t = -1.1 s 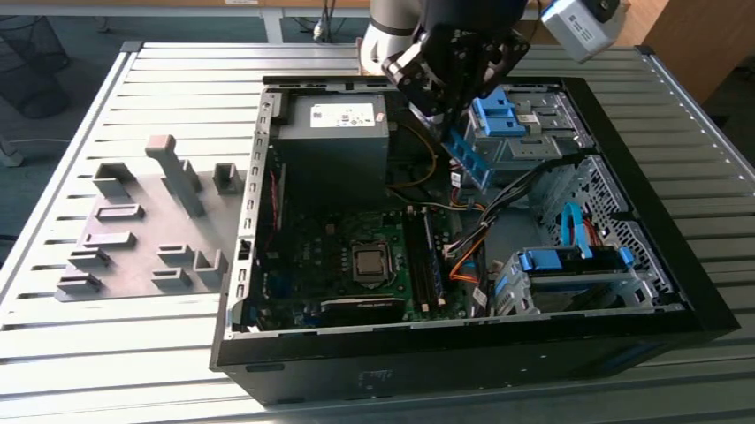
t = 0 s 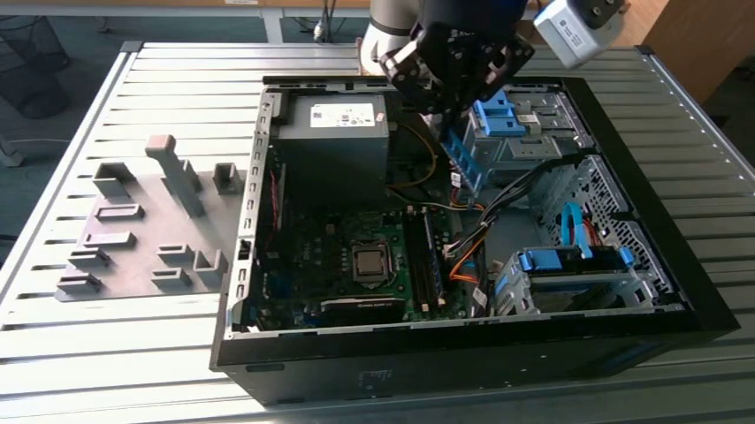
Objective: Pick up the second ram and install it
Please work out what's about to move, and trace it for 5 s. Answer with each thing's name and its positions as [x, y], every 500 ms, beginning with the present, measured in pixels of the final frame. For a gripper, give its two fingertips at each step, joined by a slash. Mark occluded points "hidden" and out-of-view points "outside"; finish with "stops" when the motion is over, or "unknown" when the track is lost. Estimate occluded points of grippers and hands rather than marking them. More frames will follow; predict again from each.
blue RAM stick: [451, 148] [450, 150] [449, 152] [448, 153] [448, 154] [448, 155] [448, 157] [447, 159] [447, 162] stops

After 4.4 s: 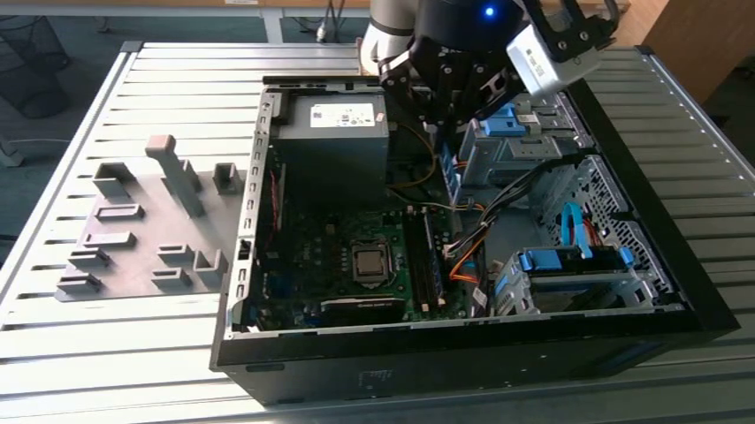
blue RAM stick: [446, 164] [445, 166] [445, 167] [445, 168] [447, 170] [446, 176] [444, 182] [442, 188] [440, 193] [438, 198] [436, 204]
gripper: [441, 153]/[437, 153] [440, 156]/[436, 156] [440, 156]/[436, 156] [440, 156]/[436, 156] [440, 158]/[436, 158] [441, 161]/[437, 161] [440, 167]/[436, 167] [438, 172]/[434, 172] [436, 176]/[432, 176] [434, 180]/[431, 180] [432, 185]/[428, 185]

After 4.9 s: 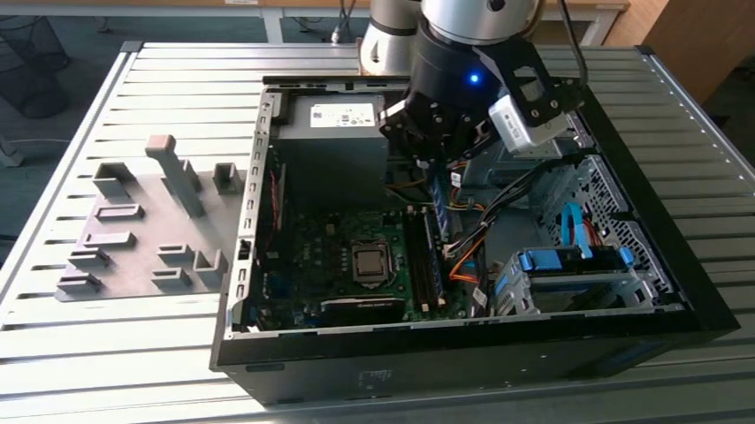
blue RAM stick: [436, 203] [435, 208] [433, 212] [432, 217] [430, 222] [429, 227] [428, 232] [427, 235] [427, 237] stops
gripper: [432, 184]/[429, 184] [430, 188]/[426, 188] [429, 192]/[426, 192] [428, 197]/[424, 197] [426, 201]/[422, 201] [424, 205]/[421, 205] [423, 209]/[419, 210] [422, 214]/[418, 214] stops

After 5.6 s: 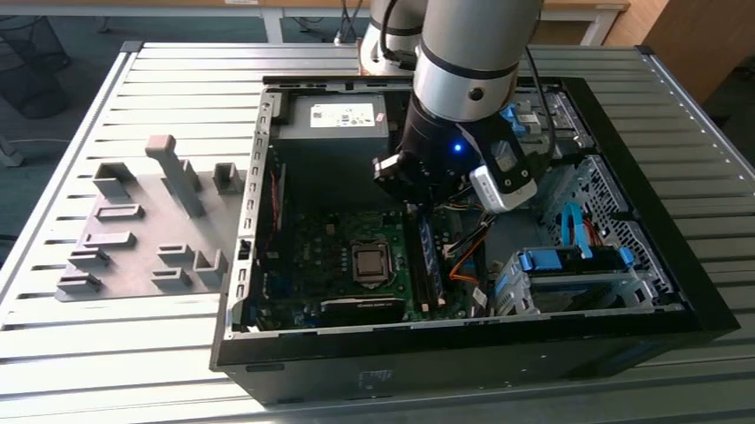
blue RAM stick: [426, 244] [426, 247] [426, 249] [425, 250] [425, 252] [425, 253] [424, 256] [422, 258] stops
gripper: [421, 221]/[417, 221] [421, 225]/[417, 225] [420, 228]/[417, 228] [420, 231]/[417, 231] [420, 231]/[417, 231] [420, 233]/[416, 233] [419, 237]/[416, 237] [419, 241]/[415, 241] [418, 245]/[415, 245] stops

